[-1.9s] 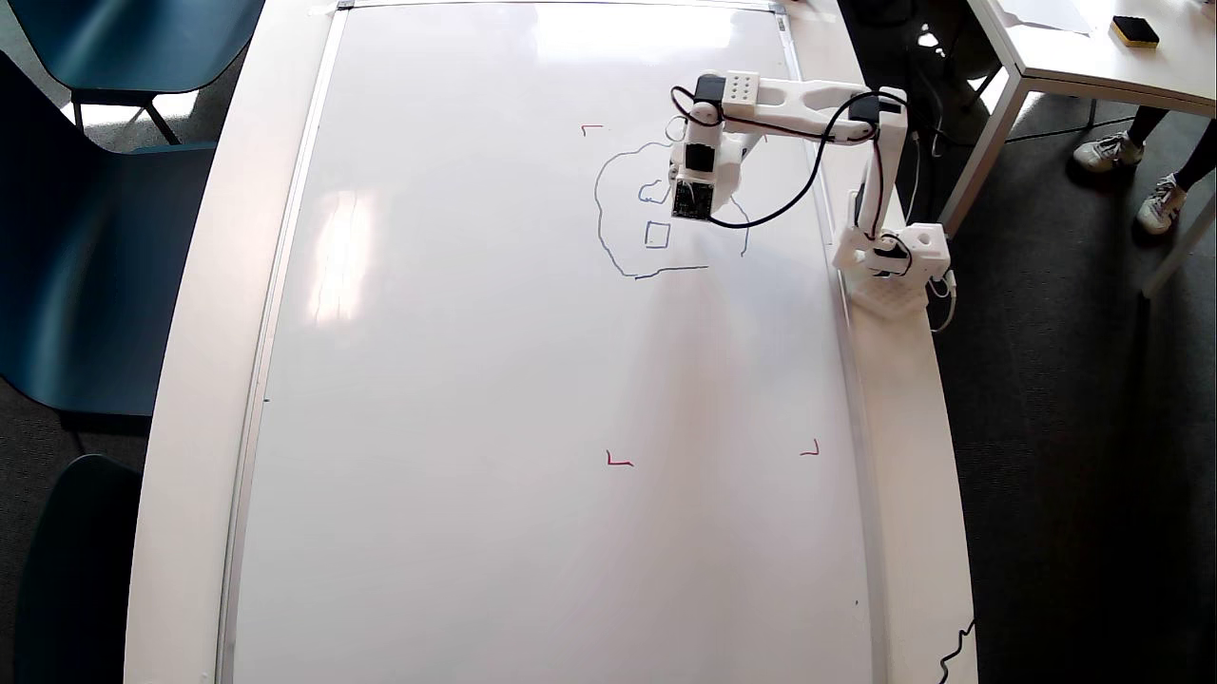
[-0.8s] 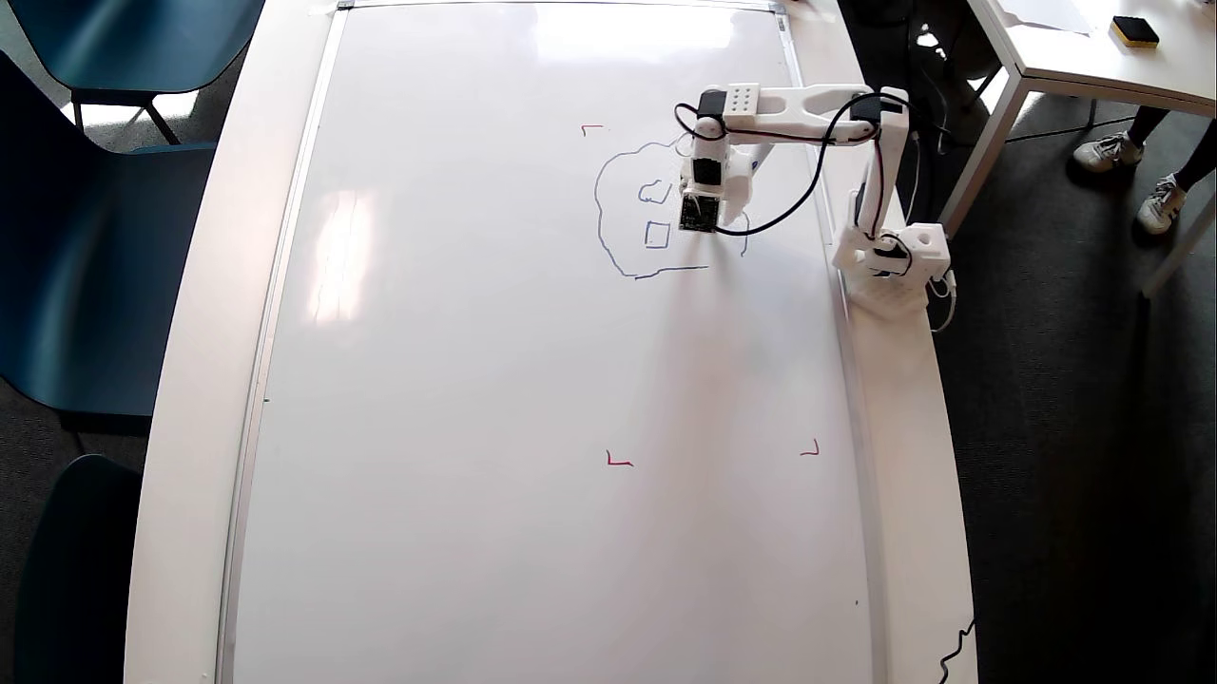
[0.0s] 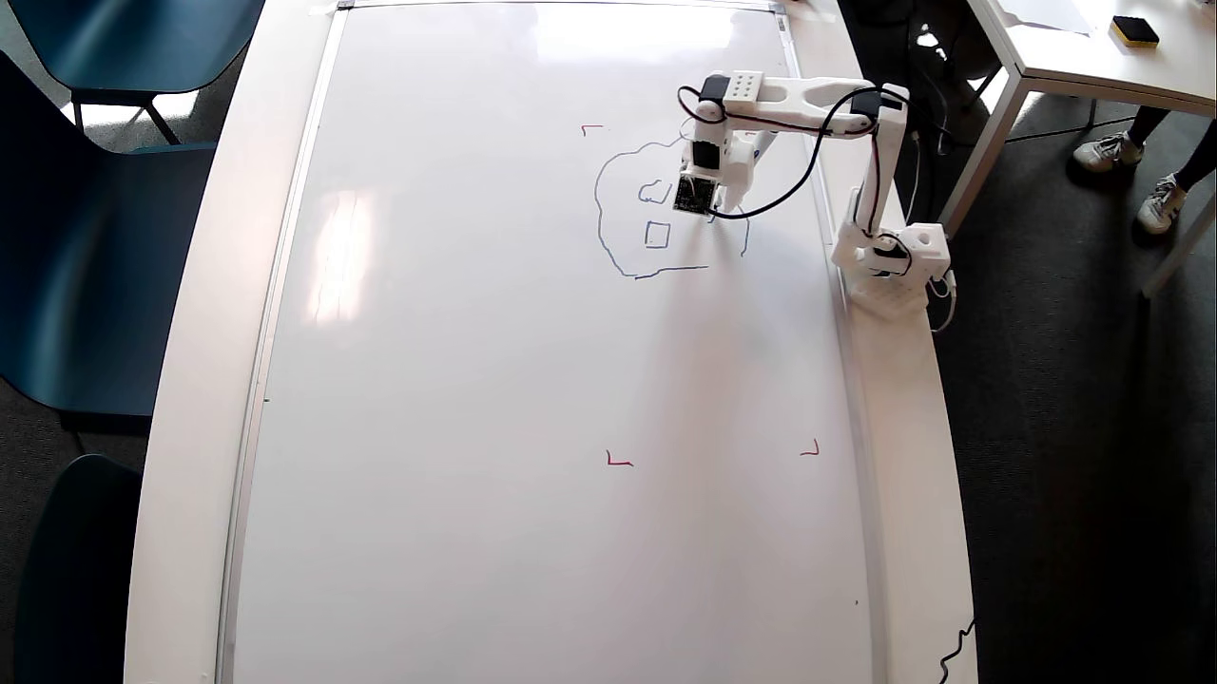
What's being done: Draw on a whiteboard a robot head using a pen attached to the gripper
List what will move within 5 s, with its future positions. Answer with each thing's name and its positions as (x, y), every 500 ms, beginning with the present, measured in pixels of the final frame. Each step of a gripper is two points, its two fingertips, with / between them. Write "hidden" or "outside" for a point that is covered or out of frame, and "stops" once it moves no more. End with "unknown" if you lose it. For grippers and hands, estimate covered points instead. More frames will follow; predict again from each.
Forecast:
white marker pen: (700, 165) (688, 161) (683, 169) (687, 175) (691, 181) (694, 184) (656, 178) (628, 179) (615, 188) (602, 198) (593, 203)
gripper: (708, 216)/(709, 205) (694, 208)/(696, 197) (688, 216)/(689, 204) (687, 232)/(687, 220) (701, 236)/(701, 224) (706, 233)/(707, 221) (648, 206)/(649, 194) (614, 231)/(614, 218) (603, 246)/(603, 233) (597, 252)/(596, 239) (591, 260)/(591, 247)

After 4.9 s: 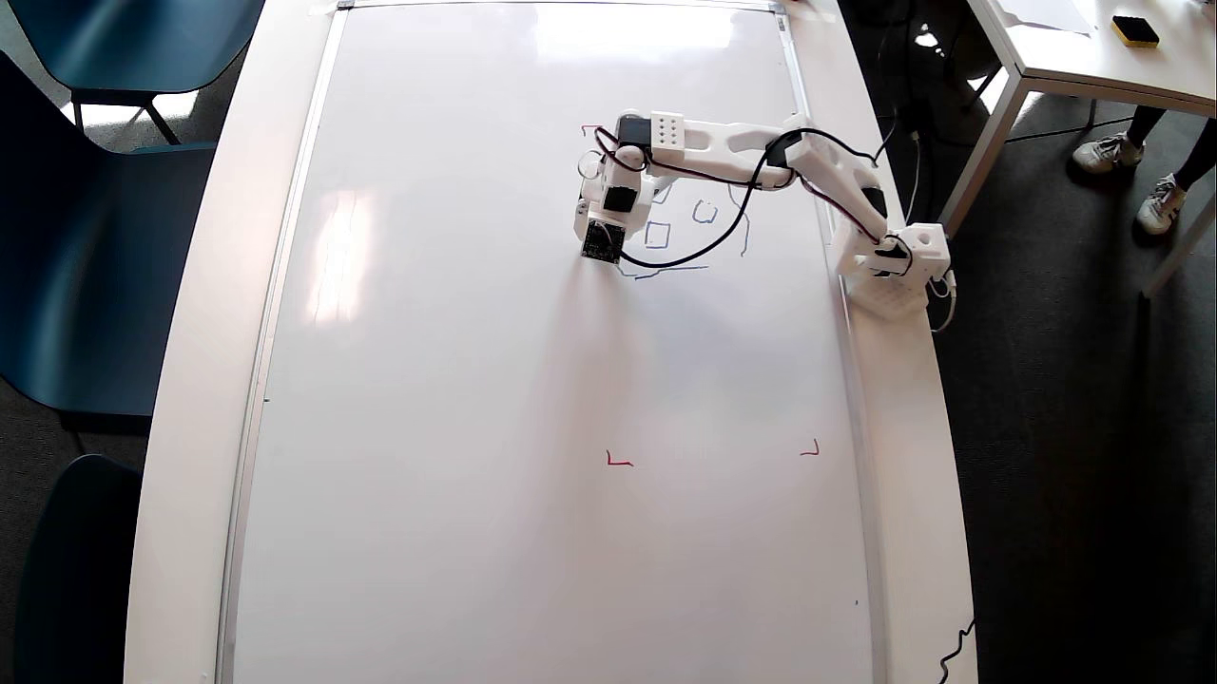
white marker pen: (595, 200) (582, 215) (582, 215) (584, 206) (585, 197) (588, 201) (593, 197) (615, 182) (656, 170) (694, 149) (740, 138)
gripper: (591, 256)/(591, 243) (590, 273)/(589, 260) (584, 269)/(584, 256) (579, 257)/(579, 244) (587, 250)/(588, 237) (596, 254)/(596, 241) (589, 255)/(589, 242) (609, 223)/(609, 210) (646, 220)/(644, 206) (681, 200)/(678, 186) (704, 174)/(701, 158)

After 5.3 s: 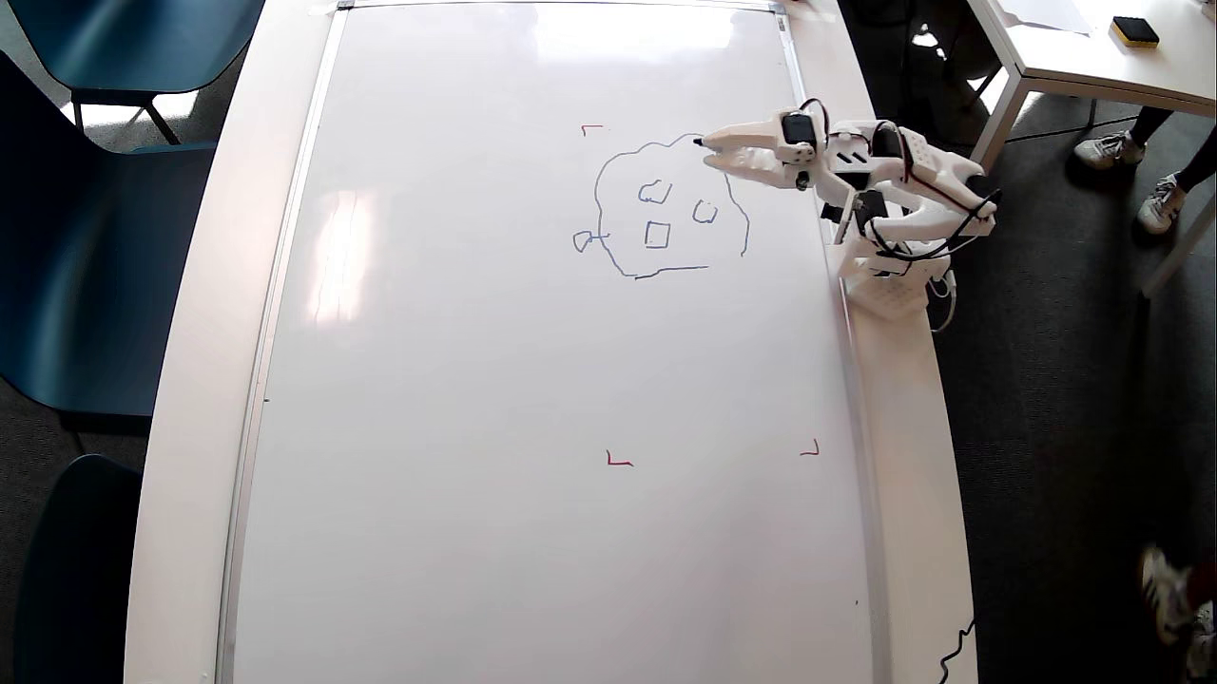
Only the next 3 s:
white marker pen: (745, 142) (776, 120) (894, 84) (922, 87) stops
gripper: (707, 158)/(705, 143) (754, 105)/(752, 89) (961, 63)/(956, 50) (999, 77)/(994, 64) (999, 78)/(993, 65) (998, 79)/(997, 78) (998, 79)/(997, 78)

